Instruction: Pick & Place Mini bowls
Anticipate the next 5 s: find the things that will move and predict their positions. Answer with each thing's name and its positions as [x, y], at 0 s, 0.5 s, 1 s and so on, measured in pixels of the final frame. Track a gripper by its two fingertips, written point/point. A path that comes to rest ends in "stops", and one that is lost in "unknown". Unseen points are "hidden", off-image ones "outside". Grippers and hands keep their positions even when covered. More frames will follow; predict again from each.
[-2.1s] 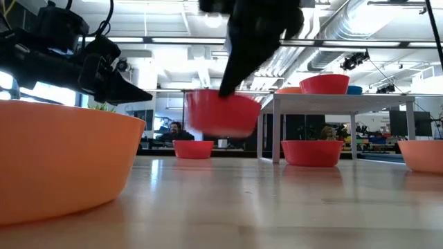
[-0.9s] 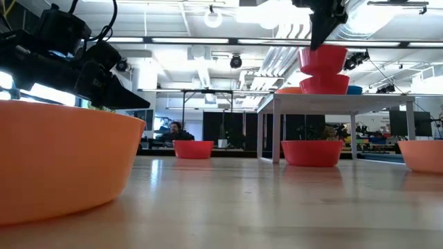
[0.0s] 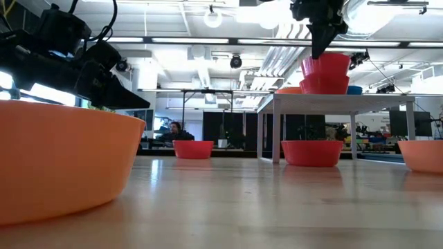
red mini bowl: [325, 68] [325, 80] [324, 84] stops
orange mini bowl: [436, 156] [436, 156] [436, 156] [436, 156] [436, 156] [436, 156] [431, 157] [402, 140] [360, 124] [384, 151] [391, 156]
robot's right gripper: [314, 60]/[314, 60] [310, 68]/[311, 68] [307, 56]/[309, 57] [286, 53]/[286, 53] [331, 56]/[331, 57] [414, 108]/[414, 108] [428, 154]/[432, 148] [409, 161]/[408, 160] [359, 111]/[358, 112] [411, 148]/[405, 145] [406, 113]/[414, 110]

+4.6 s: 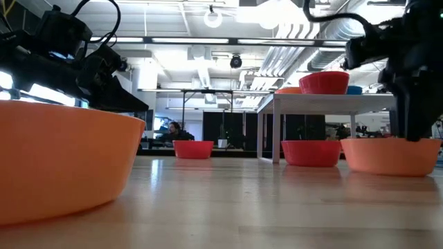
orange mini bowl: [391, 156] [391, 156] [391, 156] [340, 99] [305, 67] [289, 59] [291, 72] [293, 84] [293, 85] [292, 89] [291, 93]
robot's right gripper: [411, 142]/[404, 139] [410, 118]/[413, 115] [408, 168]/[397, 160] [366, 113]/[366, 113] [274, 28]/[274, 28] [288, 65]/[288, 65] [287, 84]/[287, 84] [287, 82]/[289, 82] [289, 82]/[289, 82] [284, 80]/[287, 80] [277, 57]/[277, 57]

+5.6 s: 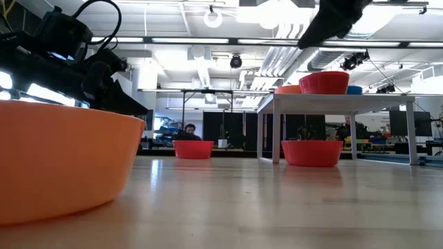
red mini bowl: [312, 153] [312, 153] [312, 153] [312, 153] [314, 148] [319, 146] [296, 68] [317, 41] [323, 57] [325, 68] [325, 71]
robot's right gripper: [298, 47]/[298, 48] [325, 103]/[329, 105] [318, 128]/[317, 126] [321, 141]/[319, 139] [325, 147]/[324, 146] [318, 148]/[318, 148] [296, 64]/[295, 64] [311, 38]/[311, 38] [316, 55]/[316, 55] [319, 69]/[319, 69] [317, 68]/[318, 68]

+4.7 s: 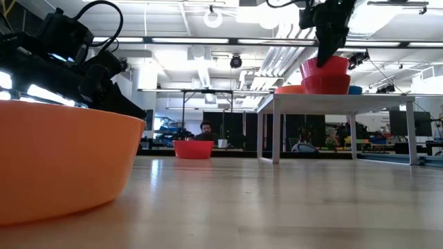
red mini bowl: [325, 71] [325, 72] [327, 72] [327, 74] [327, 78] [327, 83] stops
robot's right gripper: [317, 68]/[317, 68] [317, 68]/[318, 68] [318, 66]/[319, 68] [320, 60]/[321, 60] [323, 59]/[323, 59] [357, 22]/[357, 22] outside outside outside outside outside

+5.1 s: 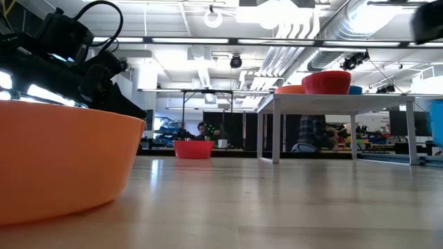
blue mini bowl: [442, 123] [417, 152] [418, 154] [418, 156] [418, 158] [407, 145] [335, 61] [288, 24] [310, 44] [345, 73] [345, 83]
robot's right gripper: outside [430, 139]/[430, 139] [424, 91]/[415, 99] outside [441, 153]/[427, 144] [430, 161]/[430, 160] [345, 54]/[344, 54] [279, 12]/[279, 12] [307, 40]/[307, 41] [338, 73]/[338, 73] [335, 82]/[336, 82]

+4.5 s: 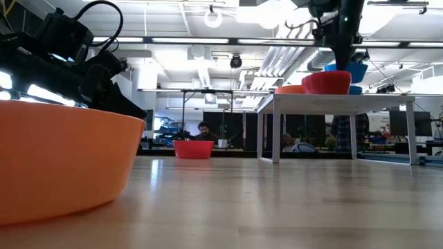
blue mini bowl: [345, 73] [345, 83] [345, 91] stops
robot's left gripper: [146, 115]/[146, 115] [146, 115]/[146, 115] [146, 115]/[146, 115] [146, 115]/[146, 115] [146, 115]/[146, 115] [146, 115]/[146, 115] [146, 113]/[146, 113] [144, 106]/[144, 106] [107, 83]/[107, 83] [65, 108]/[41, 99] outside
robot's right gripper: [338, 73]/[338, 73] [335, 82]/[336, 82] [332, 81]/[334, 80] [322, 48]/[323, 48] [293, 19]/[293, 19] outside outside outside outside outside outside

